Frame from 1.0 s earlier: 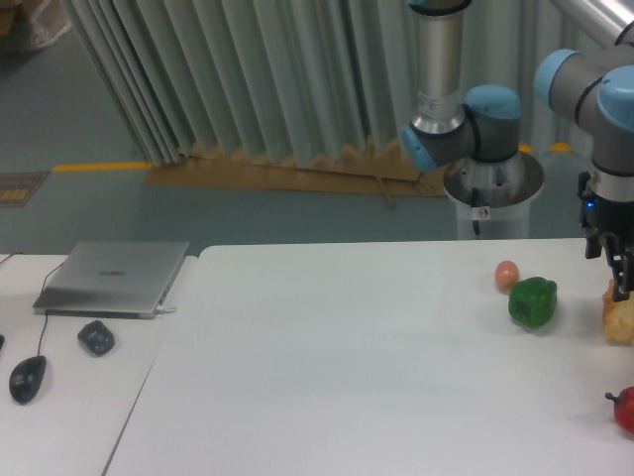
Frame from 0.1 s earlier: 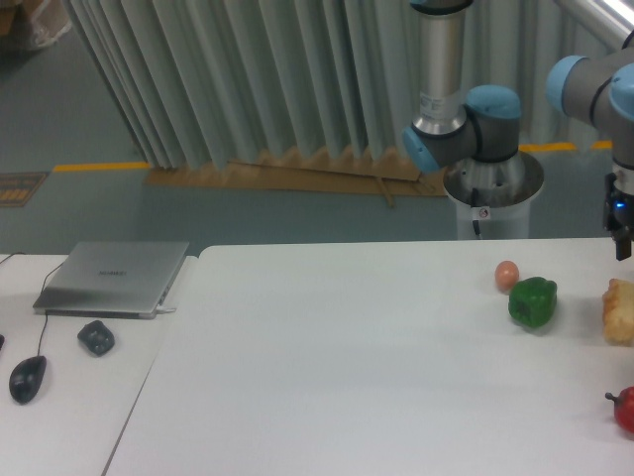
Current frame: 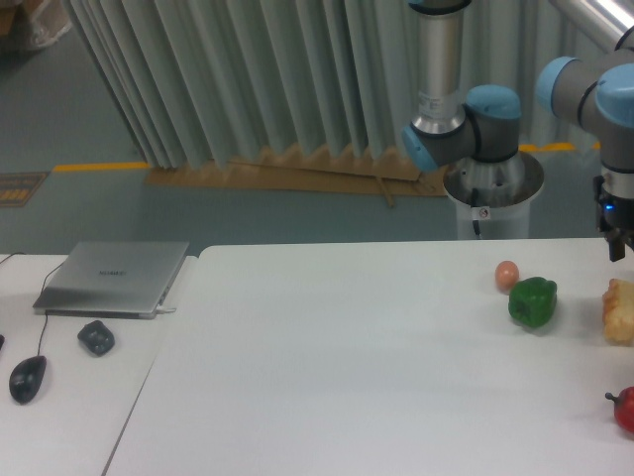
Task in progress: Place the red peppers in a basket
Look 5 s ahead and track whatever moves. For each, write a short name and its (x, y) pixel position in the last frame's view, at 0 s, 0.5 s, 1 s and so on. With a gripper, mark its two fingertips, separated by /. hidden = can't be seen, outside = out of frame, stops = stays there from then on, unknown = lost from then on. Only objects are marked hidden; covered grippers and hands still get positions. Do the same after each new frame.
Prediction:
red bell pepper: (632, 411) (632, 411) (632, 411) (632, 411) (632, 411) (632, 411) (632, 411) (632, 411) (632, 410) (630, 403) (621, 379)
robot gripper: (616, 260)/(632, 300) (594, 274)/(628, 315) (588, 284)/(623, 324) (588, 288)/(622, 330) (593, 299)/(626, 341) (606, 331)/(632, 373) (621, 358)/(632, 402) (622, 377)/(632, 420) (623, 385)/(632, 427) (620, 387)/(632, 423) (609, 363)/(630, 398)

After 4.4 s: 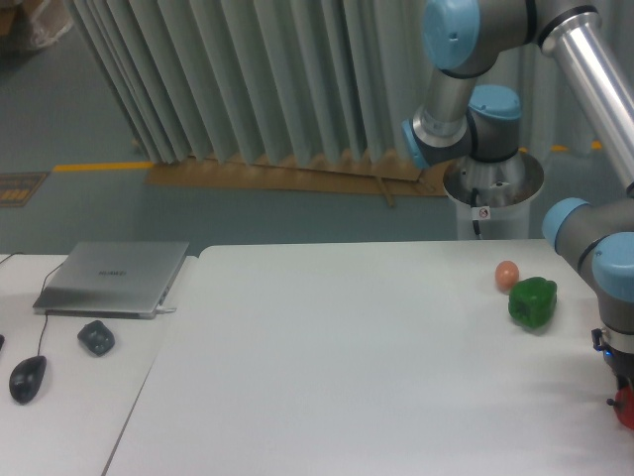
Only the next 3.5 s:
red bell pepper: (632, 409) (623, 385) (613, 361) (622, 339) hidden hidden hidden hidden
robot gripper: (622, 393)/(632, 428) (611, 369)/(631, 404) (600, 345)/(628, 379) outside outside outside outside outside

